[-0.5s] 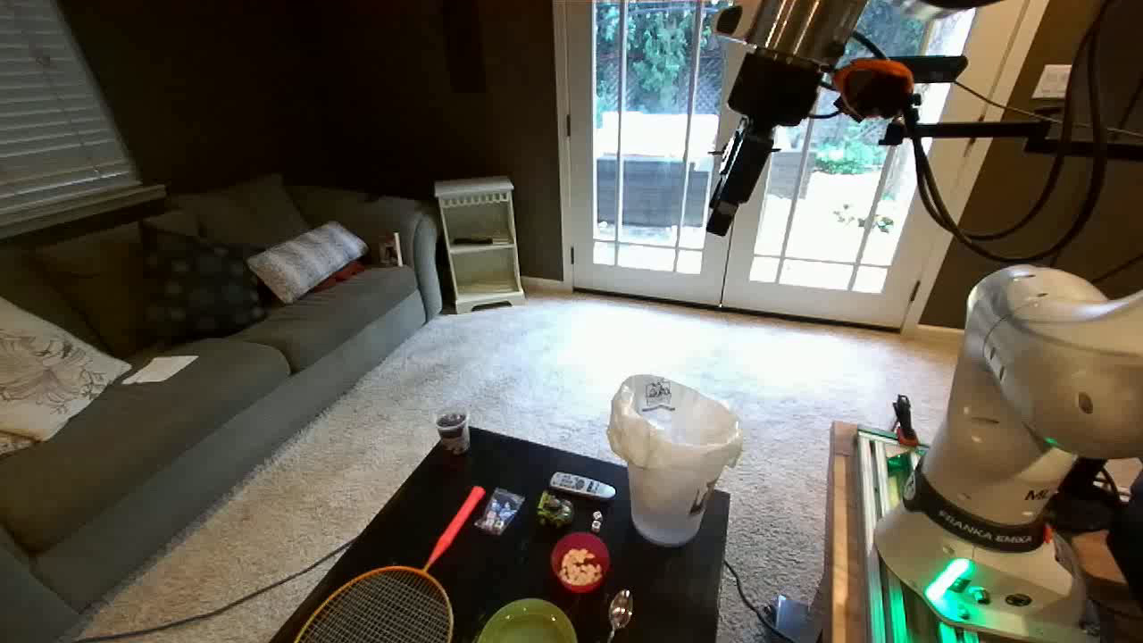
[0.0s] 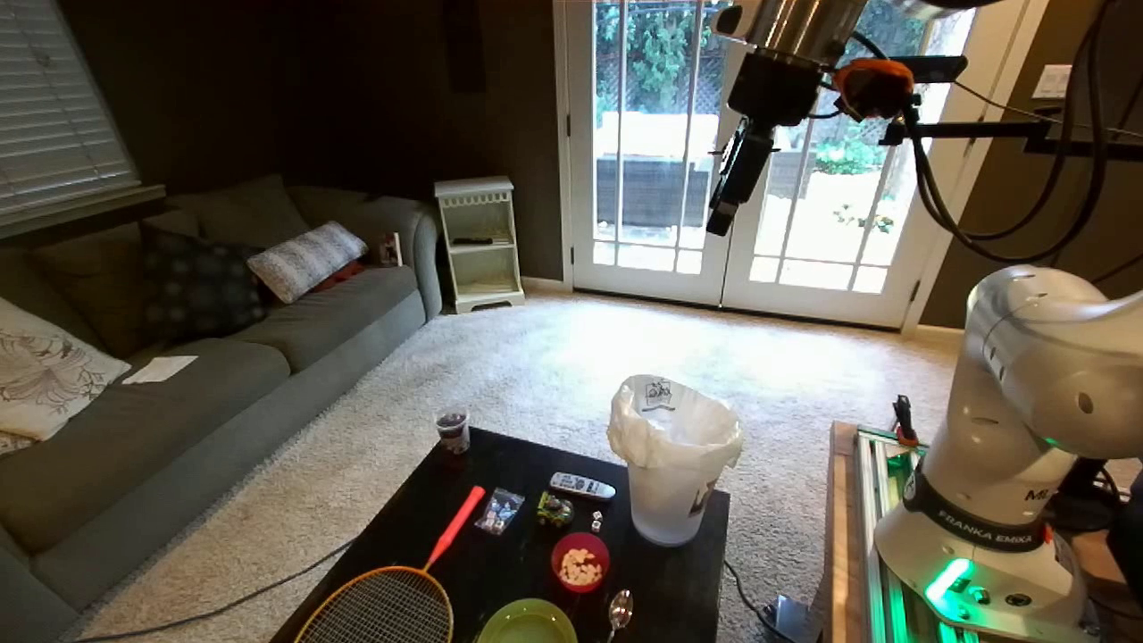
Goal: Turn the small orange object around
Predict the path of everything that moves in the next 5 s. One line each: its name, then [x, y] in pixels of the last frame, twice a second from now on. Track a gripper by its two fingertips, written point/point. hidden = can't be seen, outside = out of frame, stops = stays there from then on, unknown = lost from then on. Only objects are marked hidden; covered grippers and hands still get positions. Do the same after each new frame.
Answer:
gripper: [717, 207]/[713, 230] [714, 231]/[714, 258] [699, 336]/[713, 379] [663, 435]/[682, 488] [661, 448]/[678, 500] [674, 496]/[699, 552] [662, 589]/outside [645, 640]/outside [642, 641]/outside outside outside

